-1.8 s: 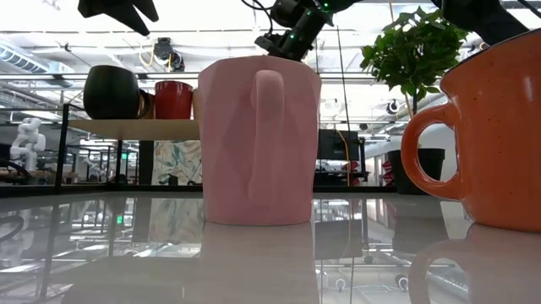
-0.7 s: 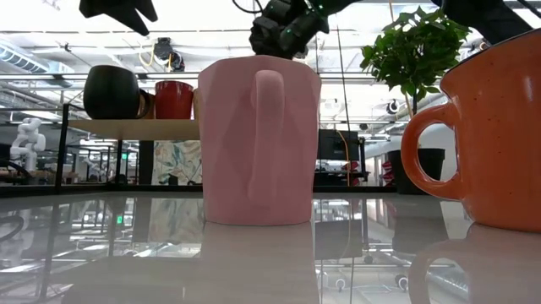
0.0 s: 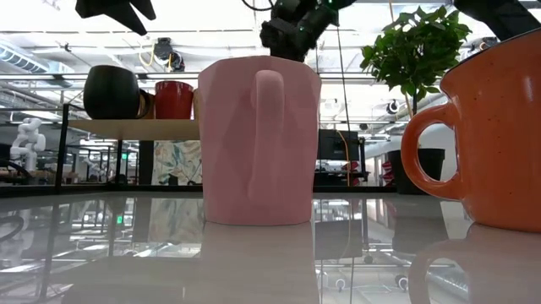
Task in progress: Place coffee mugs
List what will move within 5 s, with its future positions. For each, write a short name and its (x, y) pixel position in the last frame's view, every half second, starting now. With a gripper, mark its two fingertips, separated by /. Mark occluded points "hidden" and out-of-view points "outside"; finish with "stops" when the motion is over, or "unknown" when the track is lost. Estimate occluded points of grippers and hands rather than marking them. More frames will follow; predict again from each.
robot's left gripper: (147, 35)/(154, 21) (146, 35)/(155, 20) (141, 32)/(150, 15) (146, 36)/(155, 21) (168, 39)/(177, 25) (192, 74)/(201, 68) (194, 84)/(204, 82) (194, 85)/(205, 82) (195, 84)/(206, 80) (198, 80)/(209, 74) (197, 77)/(208, 69)
robot's right gripper: (262, 81)/(265, 87) (247, 95)/(249, 102) (243, 96)/(243, 97) (267, 69)/(267, 69) (266, 69)/(266, 69) (258, 71)/(258, 71) (266, 67)/(266, 67) (261, 84)/(261, 84) (258, 83)/(258, 83) (258, 83)/(258, 83) (254, 80)/(254, 77)

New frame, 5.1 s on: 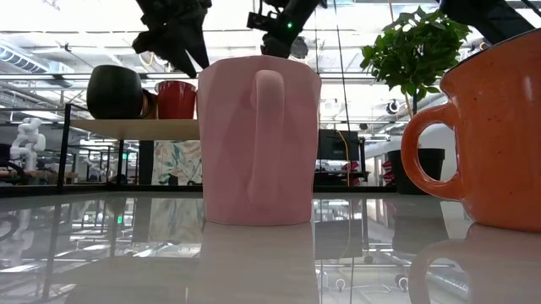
robot's left gripper: (197, 76)/(208, 68) (185, 61)/(195, 52) (159, 46)/(168, 35) (155, 47)/(165, 36) (155, 47)/(165, 36) (160, 42)/(166, 28) (211, 52)/(206, 40) (260, 92)/(258, 82) (257, 134)/(256, 130) (240, 105)/(239, 104) (220, 62)/(220, 61)
robot's right gripper: (256, 79)/(256, 77) (248, 48)/(251, 54) (241, 87)/(242, 89) (244, 94)/(246, 95) (247, 94)/(249, 94) (249, 71)/(251, 72) (288, 41)/(290, 45) (367, 36)/(369, 43) (394, 28)/(395, 35) (381, 30)/(382, 37) (379, 33)/(380, 40)

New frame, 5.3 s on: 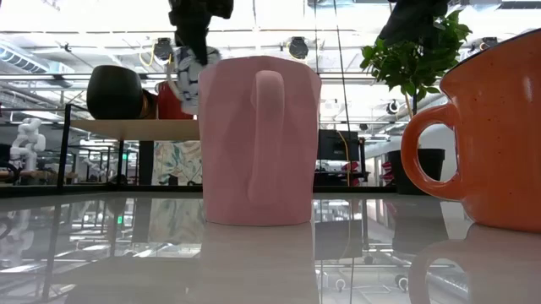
blue floral mug: (196, 80) (180, 77) (176, 81) (169, 89) (166, 93) stops
robot's left gripper: (205, 65)/(205, 64) (188, 65)/(188, 65) (182, 70)/(182, 69) (165, 83)/(163, 82) (161, 88)/(159, 87) (162, 88)/(156, 86) (165, 59)/(159, 52) outside outside (254, 74)/(193, 70) (207, 92)/(193, 89)
robot's right gripper: (378, 35)/(380, 42) (378, 35)/(380, 42) (377, 36)/(379, 43) (377, 36)/(380, 42) (378, 36)/(380, 43) (378, 36)/(380, 43) (408, 38)/(409, 45) (415, 32)/(415, 41) (425, 21)/(423, 31) (442, 14)/(438, 24) (445, 12)/(441, 23)

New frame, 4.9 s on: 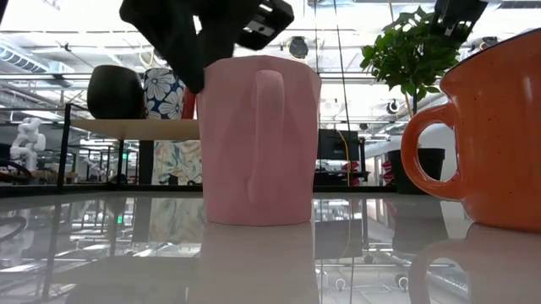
pink faceted mug: (259, 140) (249, 143) (248, 135) (236, 111) (217, 97) (211, 89) (207, 86) (204, 84) (204, 91) stops
robot's left gripper: (217, 91)/(194, 88) (216, 97)/(214, 96) (229, 92)/(227, 91) (233, 78)/(233, 78) (218, 63)/(218, 62) (212, 63)/(213, 62) (213, 51)/(214, 50) (208, 60)/(208, 60) (211, 70)/(213, 69) (218, 67)/(225, 63) (208, 52)/(202, 49)
robot's right gripper: (448, 10)/(443, 21) (441, 15)/(437, 26) (438, 18)/(434, 28) (435, 20)/(432, 30) (433, 22)/(430, 31) (430, 21)/(427, 30) (427, 19)/(425, 28) stops

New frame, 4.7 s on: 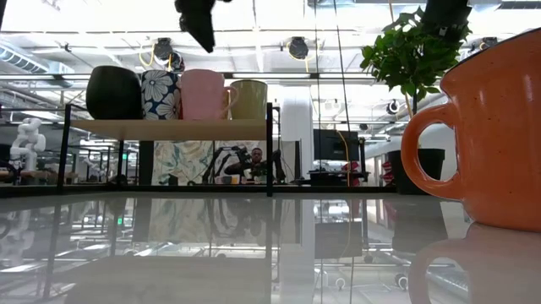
robot's left gripper: (212, 53)/(214, 47) (203, 58)/(196, 55) (194, 76)/(183, 76) (193, 79)/(192, 79) (192, 75)/(192, 75) (193, 76)/(193, 75) (205, 75)/(205, 75) (204, 75)/(203, 75) (201, 77)/(196, 77) (205, 70)/(205, 70) (212, 72)/(213, 71)

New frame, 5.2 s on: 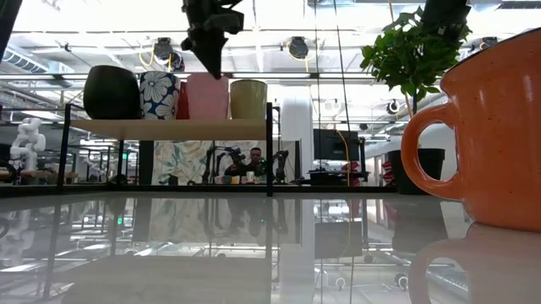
orange speckled mug: (489, 133) (489, 133) (489, 133) (489, 133) (489, 133) (489, 133) (489, 133) (489, 133) (492, 131) (475, 104) (352, 41)
robot's left gripper: (216, 79)/(217, 79) (213, 81)/(214, 81) (212, 82)/(215, 81) (202, 58)/(215, 53) (212, 28)/(222, 19) (228, 8)/outside (227, 1)/outside (227, 3)/outside (226, 5)/outside (227, 2)/outside (211, 5)/outside
robot's right gripper: (422, 18)/(420, 27) (422, 18)/(420, 27) (423, 17)/(421, 26) outside outside/(441, 25) (465, 21)/(461, 52) (497, 53)/(497, 74) (505, 57)/(487, 79) outside/(539, 117) (522, 113)/(522, 115) (356, 37)/(356, 38)

